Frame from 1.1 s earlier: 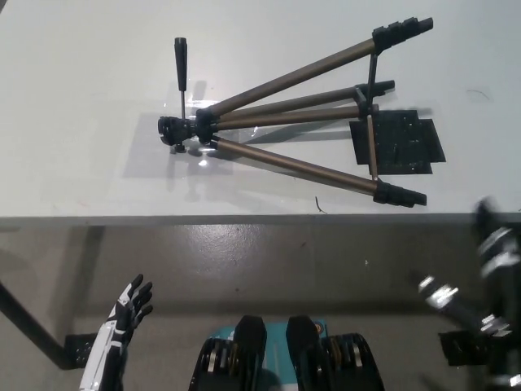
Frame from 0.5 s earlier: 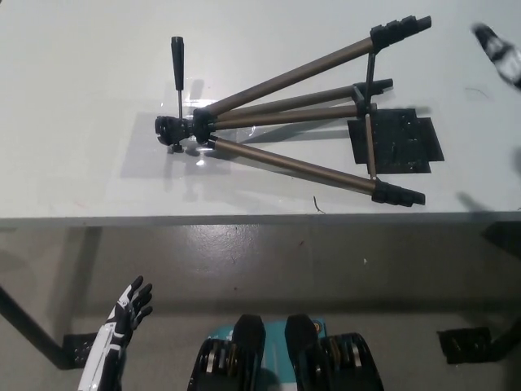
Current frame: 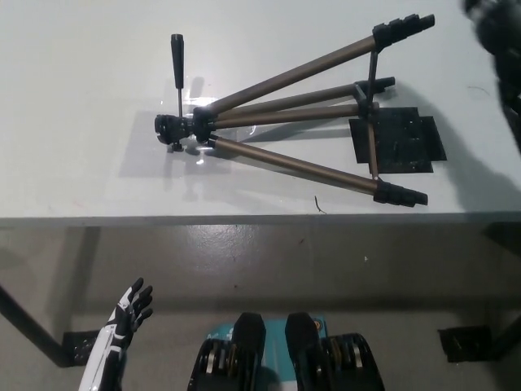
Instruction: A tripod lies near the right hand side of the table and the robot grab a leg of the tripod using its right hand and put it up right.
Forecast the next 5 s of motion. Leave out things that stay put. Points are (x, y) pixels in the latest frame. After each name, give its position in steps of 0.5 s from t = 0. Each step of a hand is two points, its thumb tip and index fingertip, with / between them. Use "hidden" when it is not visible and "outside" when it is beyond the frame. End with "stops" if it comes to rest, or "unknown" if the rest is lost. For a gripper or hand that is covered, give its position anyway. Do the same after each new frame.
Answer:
bronze and black tripod: (298, 114) (298, 114) (298, 114) (310, 114) (314, 109) (309, 52) (311, 8) (306, 25) (302, 39) (310, 41) (317, 43)
left robot hand: (119, 306)/(141, 279) (118, 307)/(140, 280) (119, 302)/(142, 274) (121, 305)/(144, 278) (123, 309)/(146, 282) (125, 320)/(148, 293) (133, 322)/(157, 295) (137, 320)/(161, 294) (138, 320)/(162, 293) (137, 318)/(161, 291) (136, 315)/(160, 288)
right robot hand: (448, 0)/(480, 0) (292, 62)/(283, 4) (327, 91)/(297, 32) (344, 97)/(318, 49) (345, 87)/(324, 61) (357, 46)/(339, 29) (384, 3)/(376, 2) (351, 19)/(344, 3) (344, 57)/(337, 49) (350, 66)/(348, 56) (343, 62)/(369, 17)

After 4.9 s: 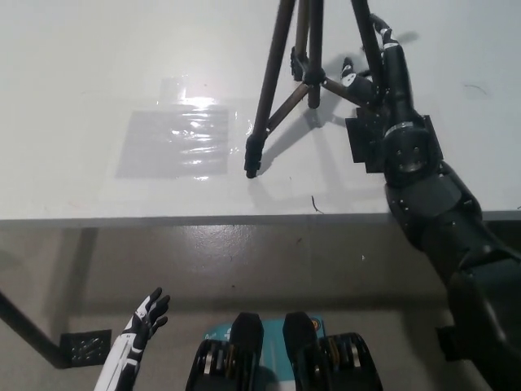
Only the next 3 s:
bronze and black tripod: (317, 43) (314, 43) (305, 40) (327, 45) (328, 46) (325, 46) (322, 47)
left robot hand: (136, 315)/(160, 288) (136, 315)/(160, 289) (136, 316)/(160, 289) (135, 317)/(159, 291) (130, 322)/(154, 295) (126, 321)/(150, 294) (124, 319)/(147, 292)
right robot hand: (348, 59)/(370, 16) (318, 76)/(364, 16) (313, 66)/(357, 0) (373, 85)/(420, 1) (427, 118)/(493, 16) (394, 249)/(456, 127) (332, 369)/(382, 266)

